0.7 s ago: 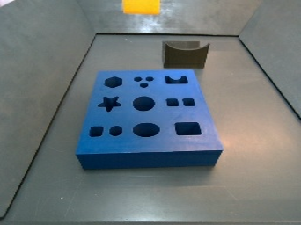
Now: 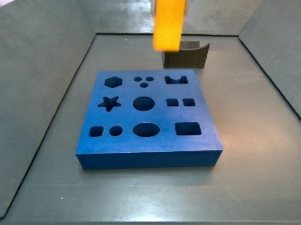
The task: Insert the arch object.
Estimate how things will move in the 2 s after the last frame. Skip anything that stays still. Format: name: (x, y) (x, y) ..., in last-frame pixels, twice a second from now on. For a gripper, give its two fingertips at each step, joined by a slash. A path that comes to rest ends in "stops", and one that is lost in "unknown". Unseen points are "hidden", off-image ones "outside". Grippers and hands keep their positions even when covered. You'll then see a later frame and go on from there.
yellow arch block: (168, 23) (178, 49) (179, 56) (181, 60) (181, 70)
gripper: (179, 14)/(159, 14) (187, 47)/(169, 47) (191, 54)/(173, 54) (190, 55)/(172, 55) (190, 74)/(173, 74)

